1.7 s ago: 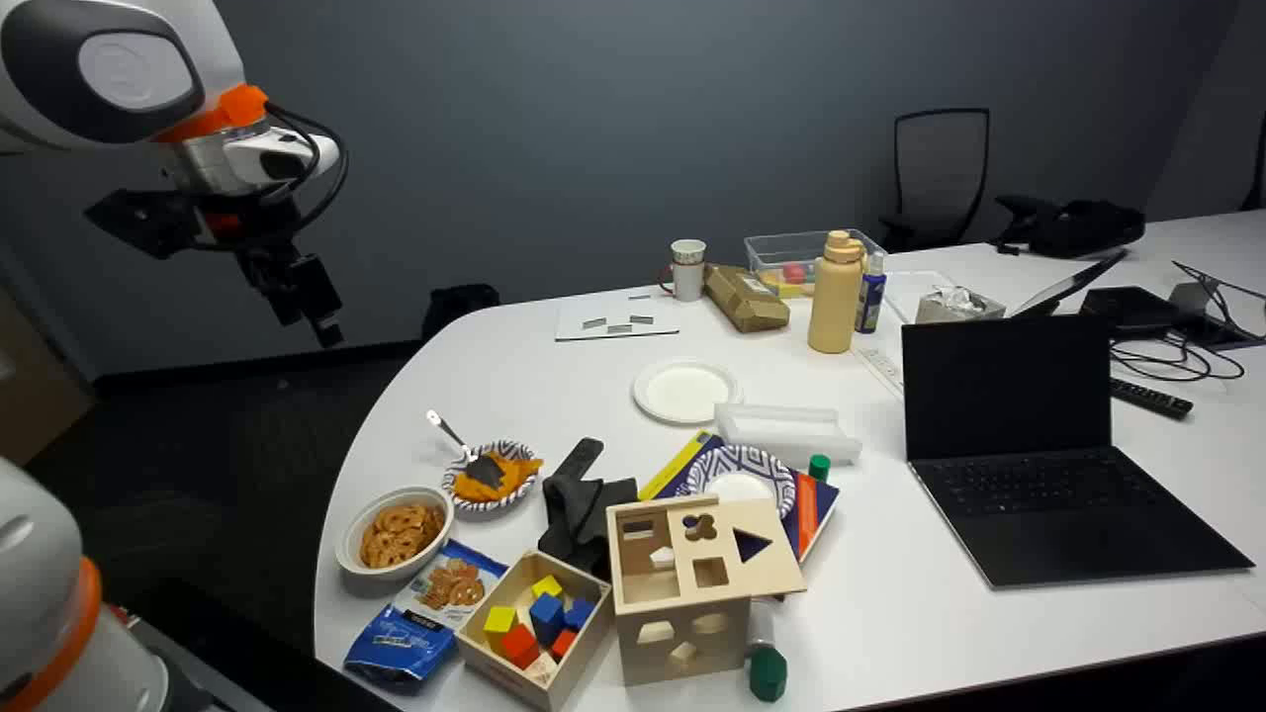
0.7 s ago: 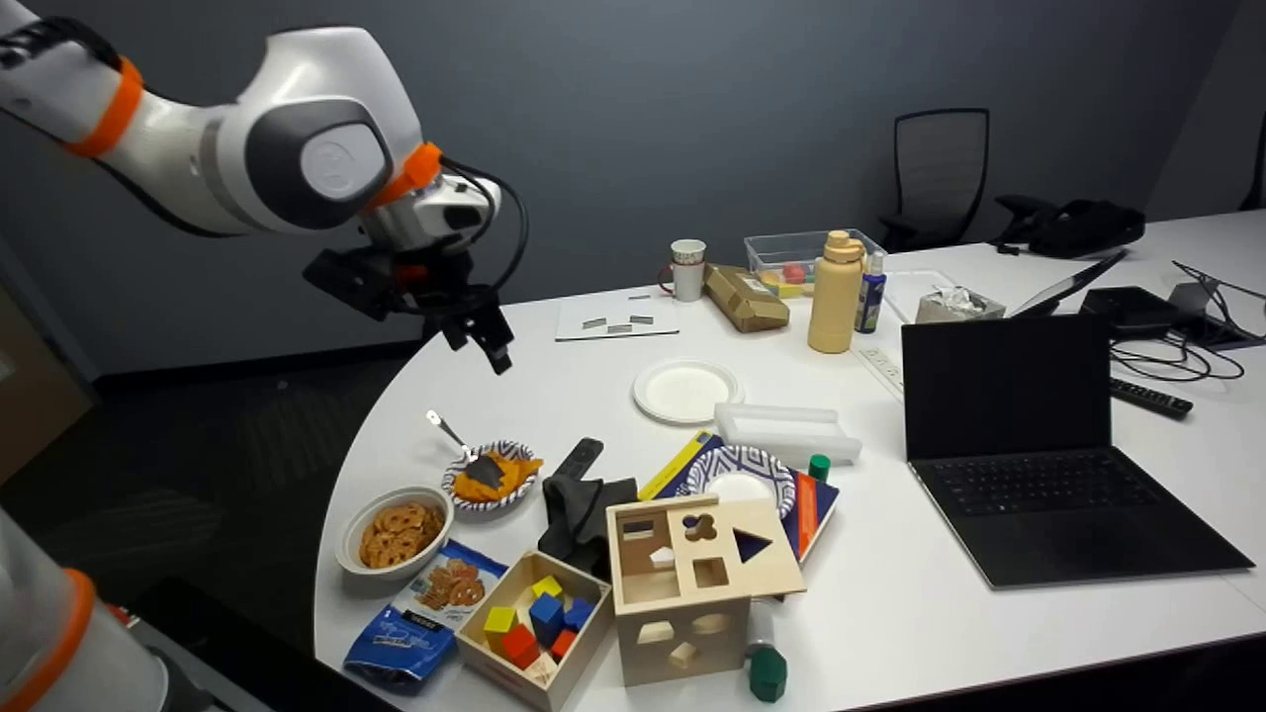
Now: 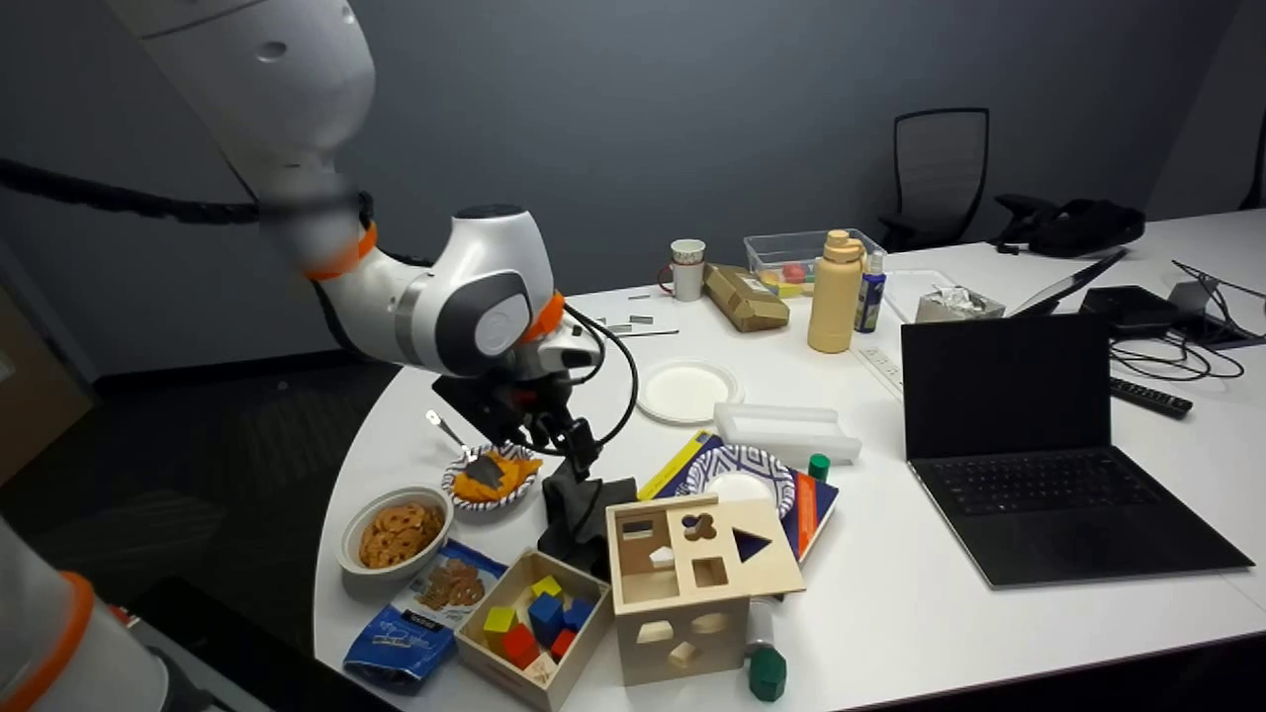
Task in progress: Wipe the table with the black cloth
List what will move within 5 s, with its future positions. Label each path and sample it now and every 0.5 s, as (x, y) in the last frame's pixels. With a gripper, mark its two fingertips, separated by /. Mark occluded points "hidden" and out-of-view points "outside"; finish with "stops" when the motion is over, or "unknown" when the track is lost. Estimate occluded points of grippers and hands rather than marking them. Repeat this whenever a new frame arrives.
black cloth: (588, 522) (588, 522) (588, 522) (588, 522) (588, 522) (591, 511) (600, 496) (610, 480) (620, 465) (615, 460) (608, 462)
gripper: (581, 476)/(543, 447) (587, 492)/(553, 462) (594, 518)/(564, 486) (597, 532)/(571, 502) (592, 528)/(582, 517) (593, 506)/(590, 503) (600, 463)/(597, 460) (605, 443)/(603, 441) (621, 451)/(618, 448) (626, 447)/(623, 444) (606, 452)/(603, 450)

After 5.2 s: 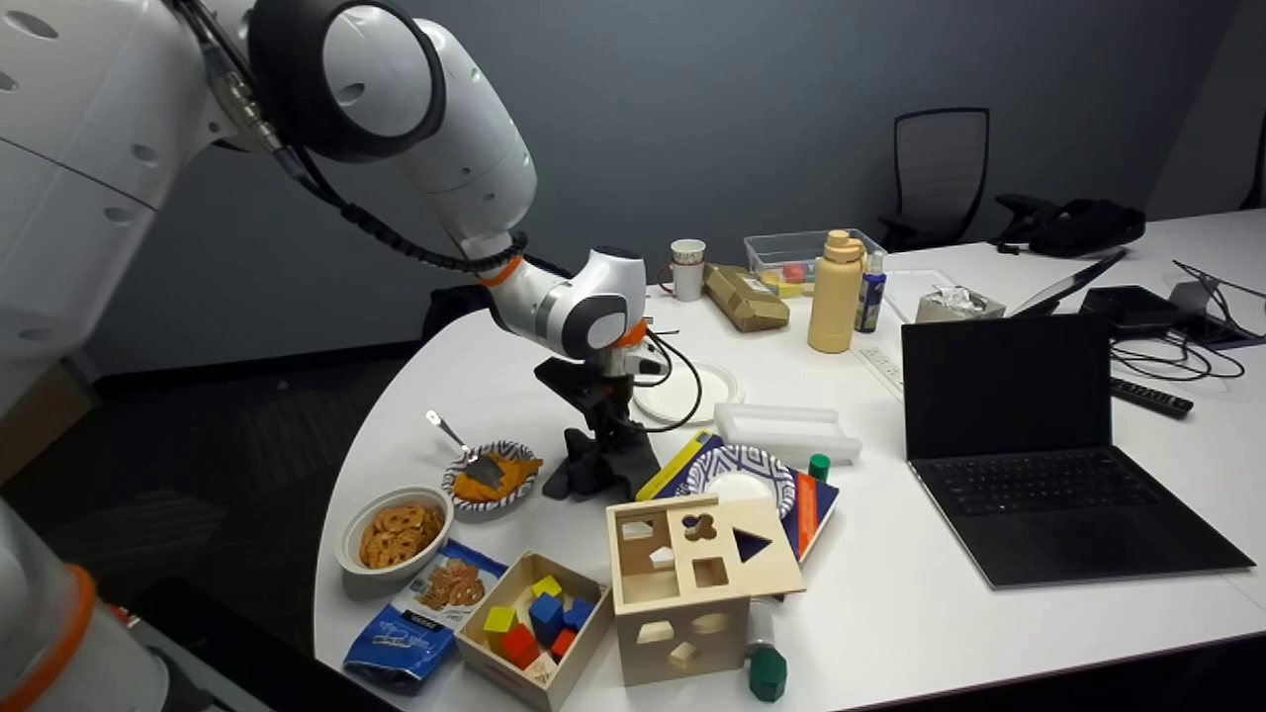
black cloth: (605, 465) (626, 478) (617, 482) (606, 485) (595, 489) (578, 491) (566, 504) (574, 512) (566, 517) (553, 525) (568, 523)
gripper: (609, 459)/(606, 457) (630, 474)/(628, 471) (603, 458)/(601, 455) (582, 484)/(579, 481) (599, 489)/(597, 486) (571, 481)/(569, 478) (546, 498)/(543, 495) (573, 513)/(571, 510) (554, 509)/(552, 505) (531, 525)/(528, 522) (561, 514)/(559, 510)

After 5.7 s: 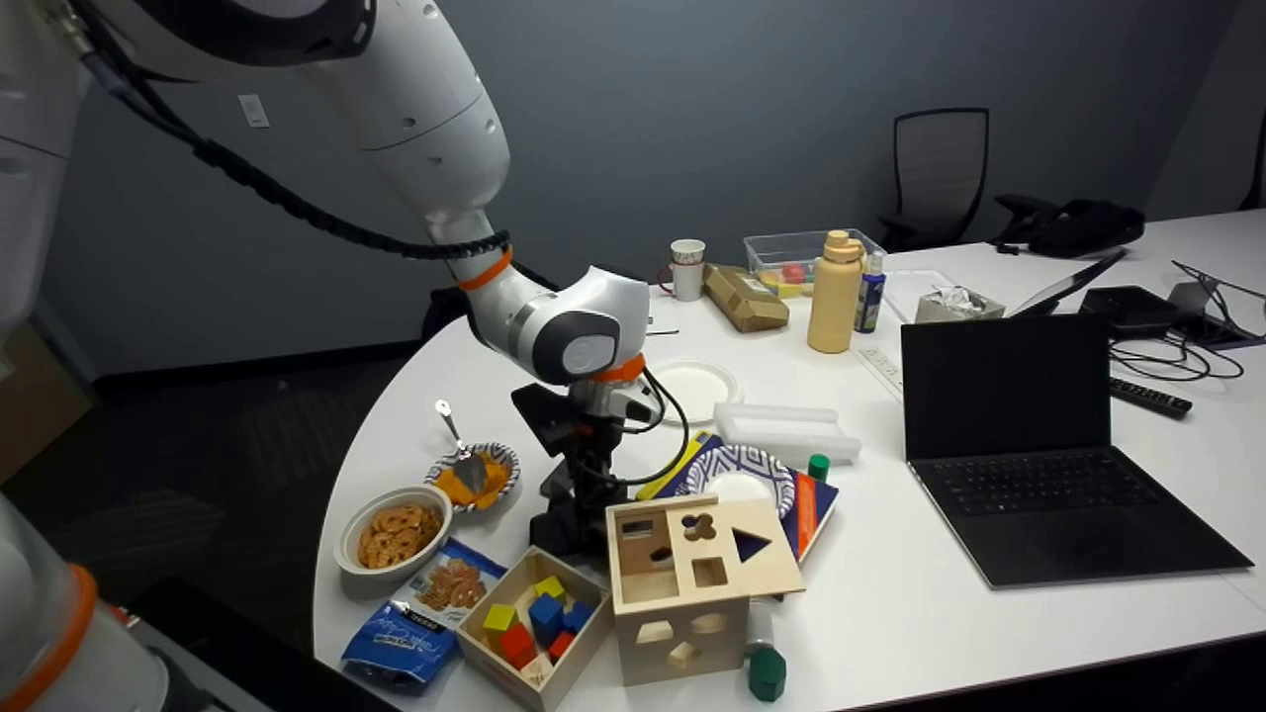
black cloth: (588, 520) (558, 525) (564, 516) (579, 503) (590, 484) (600, 464) (603, 457) (602, 458) (601, 459) (612, 466) (625, 475)
gripper: (584, 517)/(582, 514) (547, 515)/(544, 512) (545, 488)/(542, 485) (574, 494)/(572, 491) (558, 489)/(555, 486) (579, 448)/(576, 446) (609, 463)/(606, 460) (594, 470)/(591, 468) (591, 452)/(588, 450) (625, 463)/(622, 461) (636, 469)/(616, 459)

